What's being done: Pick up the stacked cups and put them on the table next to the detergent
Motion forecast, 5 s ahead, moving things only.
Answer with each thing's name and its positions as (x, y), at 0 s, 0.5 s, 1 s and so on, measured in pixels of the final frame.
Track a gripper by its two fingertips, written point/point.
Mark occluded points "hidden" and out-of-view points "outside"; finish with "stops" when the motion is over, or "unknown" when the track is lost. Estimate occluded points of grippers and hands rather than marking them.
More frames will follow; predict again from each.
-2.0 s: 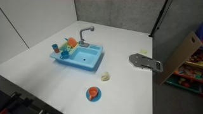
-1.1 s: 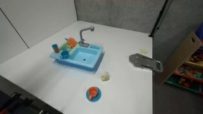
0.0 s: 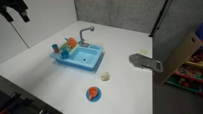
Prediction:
gripper: (27, 22)/(13, 22) (41, 32)/(29, 30) (44, 35)/(33, 33) (44, 37)/(33, 35) (50, 38)/(39, 35) (55, 39)/(45, 37) (58, 44)/(49, 41) (61, 45)/(52, 43) (63, 46)/(54, 44) (63, 47)/(54, 45) (63, 48)/(54, 46)

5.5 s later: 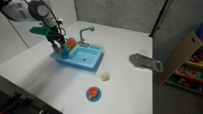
stacked blue and orange cups: (56, 48) (56, 48) (56, 49) (57, 49) (57, 48) (57, 45) (59, 42) (67, 42) (75, 46) (82, 52) (89, 60)
gripper: (63, 48)/(55, 47) (61, 48)/(54, 47) (59, 49)/(57, 48) (58, 47)/(57, 47) (58, 46)/(58, 46) (58, 43)/(57, 43) (60, 40)/(59, 40) (68, 39)/(67, 39) (76, 43)/(75, 43) (83, 50)/(83, 50) (91, 59)/(90, 59)

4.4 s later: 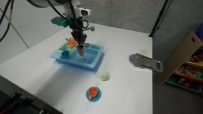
stacked blue and orange cups: (81, 51) (87, 58) (93, 65) (92, 64) (93, 66) (97, 68) (103, 70) (110, 71) (114, 70) (115, 68) (114, 68)
gripper: (82, 48)/(81, 48) (90, 58)/(90, 57) (94, 64)/(94, 63) (92, 63)/(92, 63) (93, 66)/(92, 65) (97, 67)/(97, 66) (103, 69)/(103, 69) (110, 71)/(110, 70) (115, 70)/(115, 69) (116, 68)/(116, 67) (114, 69)/(114, 68)

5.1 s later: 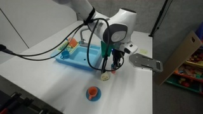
stacked blue and orange cups: (114, 68) (113, 69) (112, 72) (112, 74) stops
gripper: (114, 69)/(114, 68) (114, 69)/(114, 69) (113, 73)/(112, 72) (112, 74)/(112, 72) (112, 72)/(111, 64) (106, 63)/(103, 55) (99, 52)/(94, 46) (90, 43)/(83, 38) (76, 28)/(66, 25) (62, 11)/(48, 11) outside

